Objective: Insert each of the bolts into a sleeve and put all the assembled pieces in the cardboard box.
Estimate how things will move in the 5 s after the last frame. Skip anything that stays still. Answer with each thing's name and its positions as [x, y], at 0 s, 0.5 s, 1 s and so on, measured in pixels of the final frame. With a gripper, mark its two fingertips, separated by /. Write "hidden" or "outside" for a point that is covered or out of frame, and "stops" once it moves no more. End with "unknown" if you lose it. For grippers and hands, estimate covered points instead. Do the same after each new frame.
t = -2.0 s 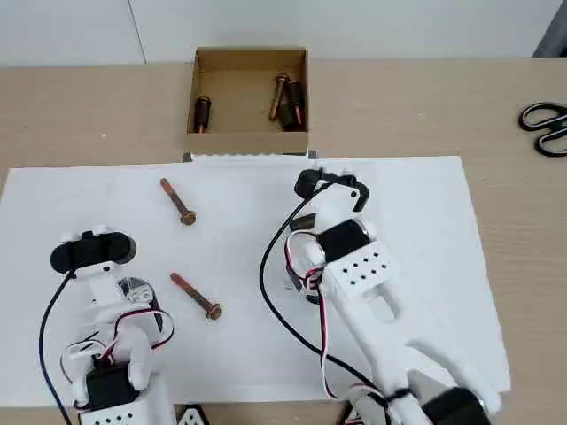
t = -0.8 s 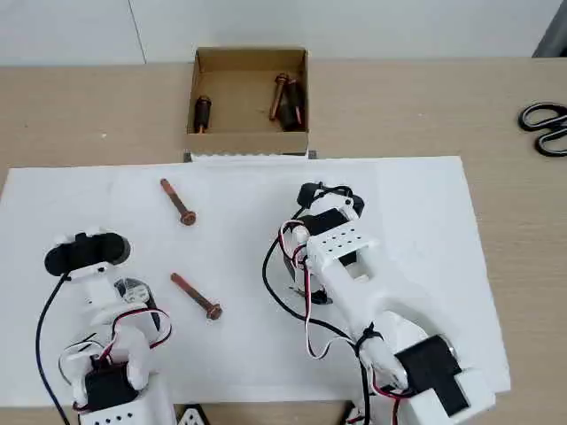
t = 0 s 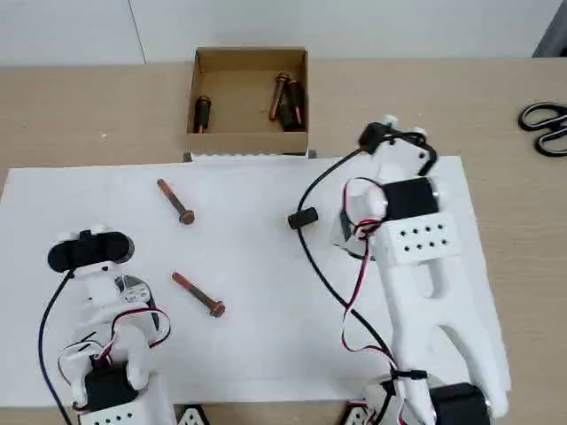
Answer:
rusty bolt: [176, 203] [176, 203] [176, 203] [176, 203] [176, 203] [176, 202] [173, 195] [169, 190] [170, 203] [175, 218] [175, 218]
black sleeve: [365, 254] [389, 272] [388, 278] [387, 285] [386, 285] [386, 284] [386, 284] [386, 284] [386, 284] [386, 286] [384, 293]
left gripper: [120, 277]/[128, 277] [99, 251]/[110, 251] [123, 225]/[142, 218] [148, 198]/[173, 186] [164, 207]/[188, 192] [170, 213]/[185, 202] [171, 207]/[182, 196] [171, 202]/[180, 190] [171, 208]/[179, 192] [168, 208]/[183, 184] [165, 214]/[190, 202]
right gripper: [356, 257]/[373, 247] [379, 275]/[397, 266] [378, 282]/[396, 272] [378, 289]/[394, 279] [377, 289]/[394, 279] [377, 289]/[394, 279] [377, 289]/[394, 279] [377, 289]/[394, 279] [377, 289]/[394, 279] [377, 290]/[394, 280] [375, 296]/[392, 286]

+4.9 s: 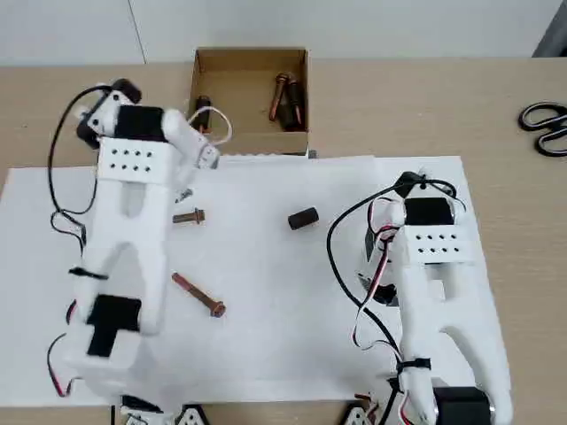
rusty bolt: [198, 295] [198, 295] [198, 295] [198, 296] [197, 299] [196, 296] [189, 269] [171, 222] [147, 199] [137, 192] [137, 196]
left gripper: [164, 205]/[186, 194] [171, 250]/[204, 235] [177, 288]/[214, 272] [180, 297]/[198, 290] [187, 308]/[206, 299] [192, 305]/[204, 297] [186, 278]/[198, 270] [172, 232]/[179, 218] [149, 207]/[152, 193] [136, 196]/[140, 182] [131, 193]/[137, 182]

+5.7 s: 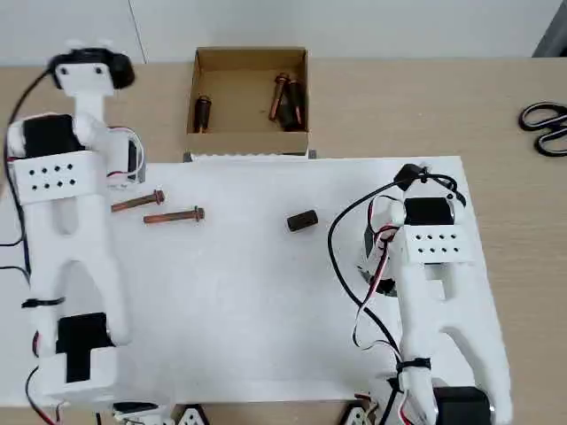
rusty bolt: [175, 216] [175, 216] [175, 216] [175, 216] [175, 216] [175, 215] hidden hidden hidden [177, 246] [186, 248]
black sleeve: [384, 287] [384, 287] [384, 287] [384, 287] [384, 287] [384, 287] [387, 282] [401, 257] [389, 262] hidden [265, 285]
left gripper: [122, 189]/[133, 182] [129, 195]/[144, 200] [149, 196]/[157, 215] [168, 196]/[171, 225] [182, 197]/[185, 220] [187, 205]/[190, 220] [191, 186]/[195, 198] [209, 200]/[218, 210] [183, 218]/[196, 223] [161, 230]/[178, 229] [165, 234]/[182, 230]
right gripper: [375, 290]/[392, 281] [375, 290]/[392, 281] [375, 290]/[392, 281] [375, 290]/[392, 281] [375, 290]/[392, 281] [375, 290]/[392, 281] [378, 284]/[396, 276] [390, 259]/[410, 258] [379, 263]/[399, 261] [333, 275]/[351, 267] [278, 288]/[294, 277]

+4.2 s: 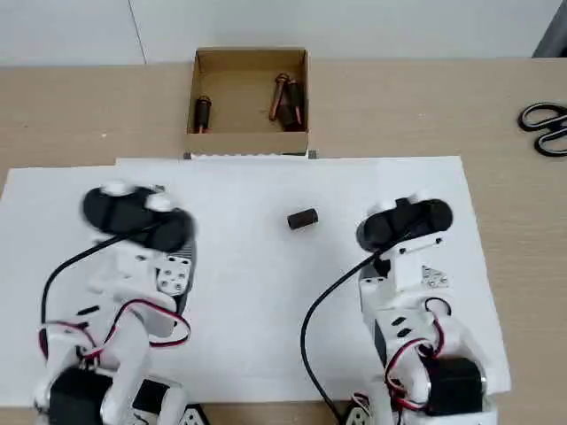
rusty bolt: hidden [177, 246] [192, 250] [207, 254] [222, 258] [234, 265] [247, 275] [260, 285] [264, 286] [302, 263] [325, 215]
black sleeve: [382, 268] hidden [265, 285] [260, 288] [256, 291] [255, 291] [257, 288] [258, 286] [260, 283] [299, 258] [322, 209]
left gripper: [168, 225]/[183, 228] [157, 233]/[175, 229] [170, 236]/[187, 230] [186, 239]/[203, 234] [201, 243]/[219, 238] [213, 248]/[233, 244] [222, 256]/[249, 254] [231, 263]/[264, 264] [219, 256]/[245, 258] [171, 244]/[183, 245] [168, 256]/[178, 256]
right gripper: [372, 268]/[392, 265] [307, 279]/[323, 269] [259, 295]/[275, 282] [254, 297]/[270, 284] [250, 299]/[266, 286] [249, 298]/[265, 286] [250, 295]/[266, 283] [251, 293]/[268, 280] [252, 289]/[269, 277] [289, 264]/[308, 254] [310, 215]/[333, 208]

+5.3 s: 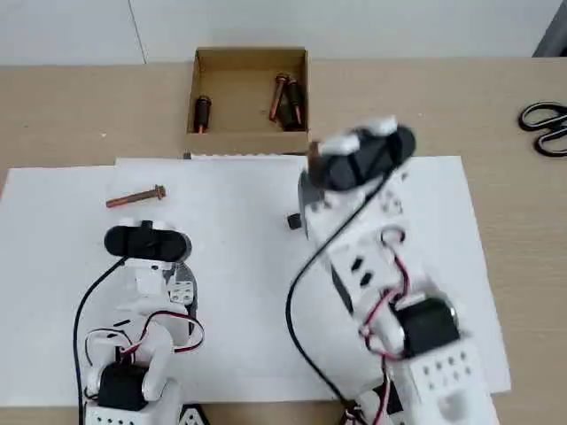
rusty bolt: [322, 170] hidden hidden hidden hidden hidden [257, 103] stops
black sleeve: [320, 165] hidden hidden hidden hidden hidden [261, 97] stops
right gripper: [307, 174]/[330, 165] [280, 131]/[300, 122] [257, 100]/[275, 83] [252, 114]/[276, 72] [266, 133]/[290, 103] [281, 153]/[304, 133] [292, 171]/[315, 159] [293, 185]/[317, 173] [293, 200]/[319, 186] [293, 208]/[321, 194] [293, 209]/[331, 192]

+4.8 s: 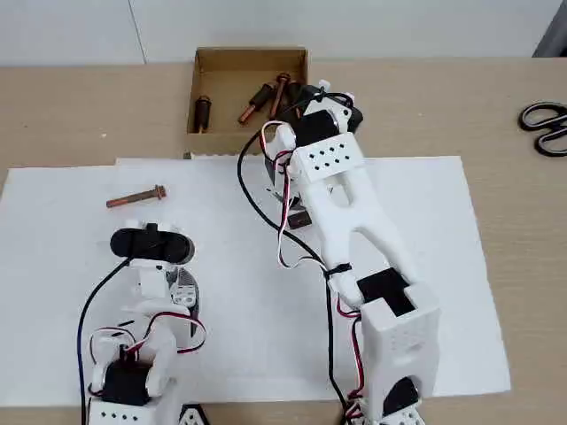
black sleeve: [302, 219] [302, 219] [302, 219] [304, 218] [315, 211] [312, 206] [314, 198] [327, 221] [352, 239] [364, 238] [366, 237]
left gripper: [173, 267]/[182, 267] [173, 267]/[182, 267] [173, 267]/[182, 267] [173, 267]/[182, 267] [173, 267]/[182, 267] [173, 267]/[182, 267] [165, 267]/[174, 267] [142, 247]/[151, 247] [137, 206]/[148, 208] [137, 182]/[146, 187] [128, 171]/[133, 180]
right gripper: [293, 209]/[322, 194] [292, 211]/[333, 193] [289, 215]/[329, 199] [292, 219]/[321, 207] [306, 214]/[323, 205] [302, 210]/[320, 200] [304, 202]/[322, 192] [317, 225]/[335, 215] [342, 242]/[360, 233] [355, 241]/[372, 232] [357, 241]/[374, 231]

